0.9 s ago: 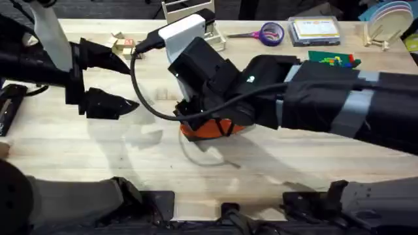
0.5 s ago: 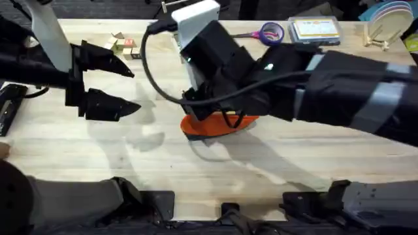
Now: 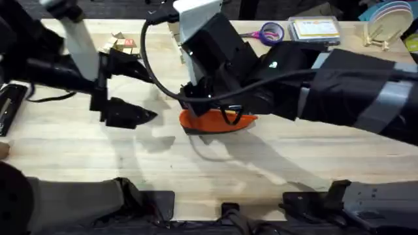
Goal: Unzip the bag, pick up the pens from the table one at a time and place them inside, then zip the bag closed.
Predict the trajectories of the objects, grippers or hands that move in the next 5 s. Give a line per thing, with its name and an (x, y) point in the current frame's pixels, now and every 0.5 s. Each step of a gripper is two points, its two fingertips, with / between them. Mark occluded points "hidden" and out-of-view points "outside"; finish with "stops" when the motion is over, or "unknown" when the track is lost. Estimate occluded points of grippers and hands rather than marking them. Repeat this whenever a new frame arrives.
robot's left gripper: (154, 81)/(157, 110) (170, 97)/(172, 126) (184, 95)/(185, 124) (191, 108)/(191, 111) (191, 110)/(191, 110) (191, 109)/(191, 110) (191, 109)/(191, 109) (193, 108)/(193, 109) (193, 108)/(193, 109) (192, 110)/(192, 110) (192, 97)/(192, 123)
robot's right gripper: (186, 94)/(187, 94) (186, 93)/(186, 93) (186, 93)/(186, 93) (186, 93)/(186, 93) (202, 95)/(202, 95) (232, 91)/(233, 91) (256, 82)/(256, 82) (264, 88)/(264, 88) (265, 95)/(265, 95) (264, 77)/(294, 76) (271, 82)/(302, 79)

